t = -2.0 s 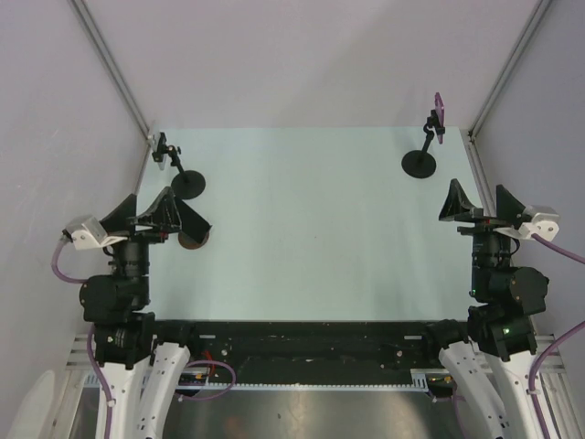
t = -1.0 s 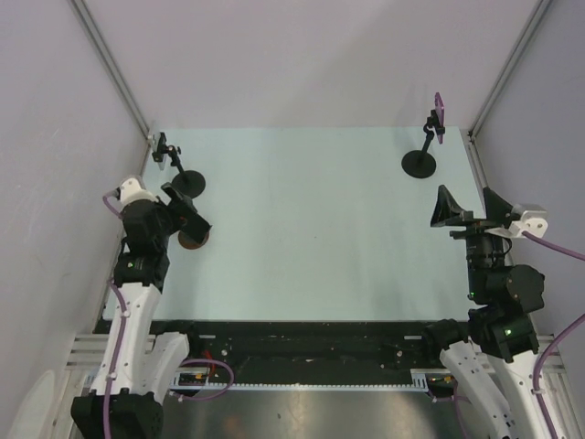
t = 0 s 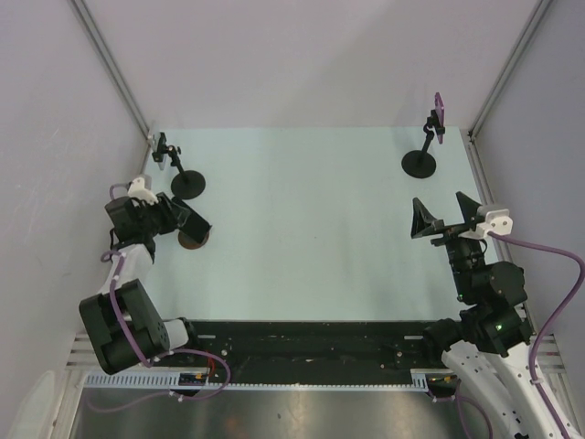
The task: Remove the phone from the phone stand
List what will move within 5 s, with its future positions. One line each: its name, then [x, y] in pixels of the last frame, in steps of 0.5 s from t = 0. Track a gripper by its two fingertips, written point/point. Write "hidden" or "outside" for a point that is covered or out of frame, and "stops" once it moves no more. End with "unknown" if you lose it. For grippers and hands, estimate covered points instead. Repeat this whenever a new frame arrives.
black phone: [190, 219] [185, 211] [195, 199] [264, 211] [303, 229] [308, 231] [313, 234] [315, 235] [337, 232] [393, 223] [415, 228]
robot's left gripper: [179, 213]/[187, 211] [177, 203]/[178, 203] [191, 190]/[192, 189] [261, 199]/[262, 199] [302, 217]/[303, 217] [308, 220]/[309, 220] [310, 220]/[311, 220] [312, 220]/[312, 220] [285, 204]/[303, 203] [222, 203]/[249, 207] [210, 224]/[241, 229]
robot's right gripper: [415, 197]/[456, 191] [412, 198]/[452, 191] [381, 205]/[416, 189] [340, 222]/[362, 206] [306, 251]/[329, 231] [300, 251]/[324, 229] [298, 248]/[324, 227] [303, 246]/[324, 230] [319, 249]/[340, 233] [388, 229]/[413, 227] [403, 234]/[426, 229]

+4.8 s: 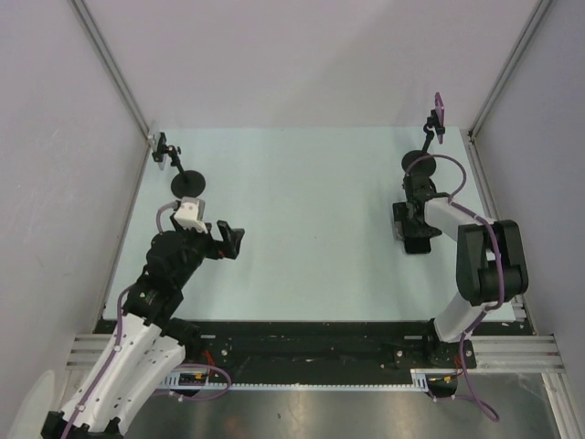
small stand with round brown base: hidden hidden hidden hidden [192, 230] [193, 230] [215, 202] [266, 171] [300, 172] [302, 179] [303, 182]
robot's left gripper: [212, 224]/[242, 229] [205, 224]/[237, 227] [206, 224]/[238, 227] [200, 230]/[231, 227] [166, 244]/[193, 226] [172, 232]/[182, 224] [205, 205]/[205, 205] [266, 151]/[266, 151] [298, 161]/[298, 161] [300, 169]/[301, 170] [284, 170]/[299, 172]
robot's right gripper: [404, 238]/[428, 235] [403, 230]/[425, 228] [401, 227]/[430, 227] [401, 212]/[433, 213] [353, 217]/[385, 208] [321, 244]/[347, 224] [319, 242]/[345, 221] [332, 242]/[360, 223] [342, 244]/[372, 228] stops

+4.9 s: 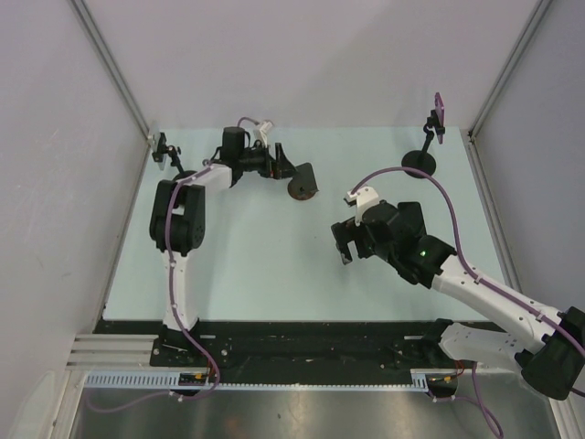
black clamp phone stand: [181, 171] [181, 171] [181, 171] [181, 171] [181, 171] [194, 185] [240, 222] [287, 254] [291, 252] stops
silver phone with dark screen: [155, 146] [155, 146] [155, 146] [155, 146] [155, 146] [170, 161] [218, 195] [267, 225] [275, 226] stops
robot's left gripper: [287, 170]/[301, 173] [250, 148]/[275, 146] [139, 149]/[169, 136] [131, 138]/[159, 128] [148, 138]/[157, 135] [164, 145]/[165, 145] [219, 180]/[220, 180] [267, 217]/[268, 217] [270, 216]/[293, 216] [263, 206]/[296, 207] [222, 197]/[253, 197]
robot's right gripper: [338, 245]/[368, 229] [337, 240]/[367, 223] [331, 238]/[360, 219] [330, 237]/[358, 219] [328, 238]/[356, 221] [326, 239]/[354, 222] [327, 244]/[354, 224] [330, 253]/[356, 231] [318, 264]/[341, 240] [298, 262]/[322, 240] [291, 260]/[316, 242]

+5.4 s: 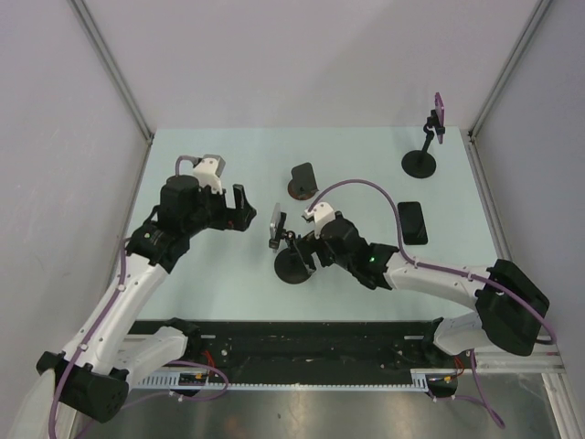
black clamp phone stand: [292, 252] [292, 252] [292, 252] [292, 253] [296, 253] [301, 251] [305, 248] stops
silver phone with dark screen: [275, 226] [275, 226] [275, 226] [276, 230] [282, 235] [289, 235] [295, 233] [296, 233] [297, 232] stops
robot's left gripper: [224, 206]/[255, 211] [224, 208]/[254, 216] [209, 210]/[241, 214] [207, 212]/[239, 214] [217, 208]/[247, 214] [243, 224]/[265, 238] [252, 224]/[273, 239] [265, 224]/[282, 238] [276, 223]/[286, 232] [285, 228]/[286, 229] [286, 228]/[286, 228]
robot's right gripper: [302, 254]/[327, 236] [306, 233]/[335, 215] [268, 213]/[300, 201] [261, 220]/[282, 211] [269, 222]/[270, 221] [280, 224]/[285, 216] [286, 228]/[291, 222] [291, 227]/[292, 225] [292, 226]/[294, 224] stops

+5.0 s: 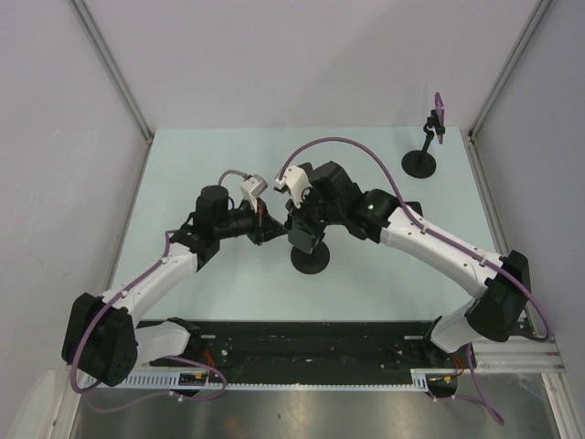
black clamp phone stand: [308, 246] [316, 249] [324, 253] stops
silver phone with dark screen: [301, 230] [308, 237] [315, 245] [316, 243] [315, 244] [314, 245] [311, 245] [313, 241] stops
robot's left gripper: [286, 228]/[286, 228] [273, 219]/[273, 219] [265, 211]/[280, 220] [290, 228]/[301, 243] [301, 239]/[303, 242] [297, 236]/[297, 236] [292, 220]/[294, 221] [274, 213]/[292, 232] [284, 221]/[299, 238] [290, 226]/[299, 236] [298, 232]/[298, 232]
robot's right gripper: [295, 225]/[296, 223] [303, 239]/[304, 236] [308, 241]/[309, 239] [308, 238]/[310, 236] [309, 236]/[310, 234] [309, 237]/[310, 235] [304, 245]/[305, 243] [307, 237]/[308, 234] stops

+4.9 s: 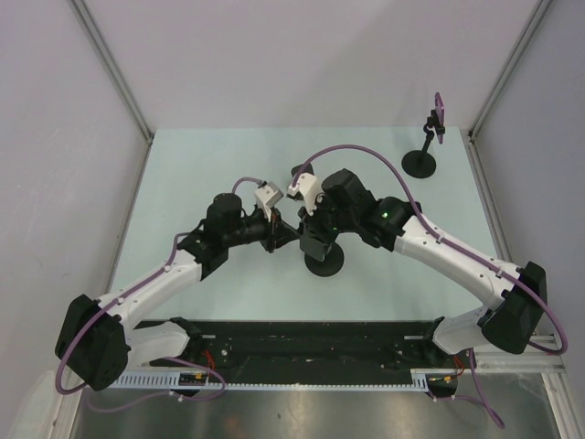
black clamp phone stand: [322, 250] [323, 249] [323, 249] [324, 248] [327, 247] [330, 245] stops
silver phone with dark screen: [314, 238] [315, 235] [317, 234] [319, 233] [322, 232] [323, 235] [303, 284] [306, 268] [308, 252] [307, 246] [305, 244]
robot's left gripper: [297, 232]/[298, 233] [298, 230]/[298, 230] [300, 230]/[300, 230] [303, 230]/[303, 230] [305, 229]/[305, 229] [309, 228]/[309, 228] [296, 203]/[296, 203] [266, 178]/[285, 189] [282, 207]/[291, 234] [303, 235]/[304, 254] [308, 243]/[308, 244]
robot's right gripper: [306, 234]/[308, 231] [308, 232]/[310, 230] [310, 233]/[311, 230] [311, 233]/[312, 230] [313, 232]/[314, 229] [315, 231]/[316, 228] [296, 275]/[296, 272] [299, 259]/[299, 257] [306, 236]/[306, 233] [302, 235]/[302, 233] [300, 235]/[301, 228]

